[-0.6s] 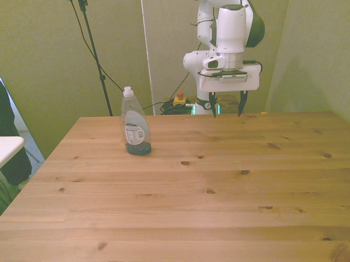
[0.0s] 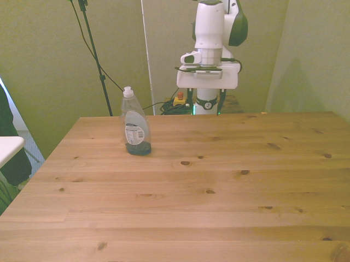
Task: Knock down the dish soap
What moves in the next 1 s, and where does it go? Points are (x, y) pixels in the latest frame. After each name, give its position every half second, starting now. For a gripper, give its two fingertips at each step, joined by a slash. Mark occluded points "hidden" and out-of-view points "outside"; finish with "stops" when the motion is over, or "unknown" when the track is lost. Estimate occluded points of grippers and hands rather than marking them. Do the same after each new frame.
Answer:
robot gripper: (191, 114)/(218, 115) (160, 112)/(176, 114) (138, 108)/(142, 109)

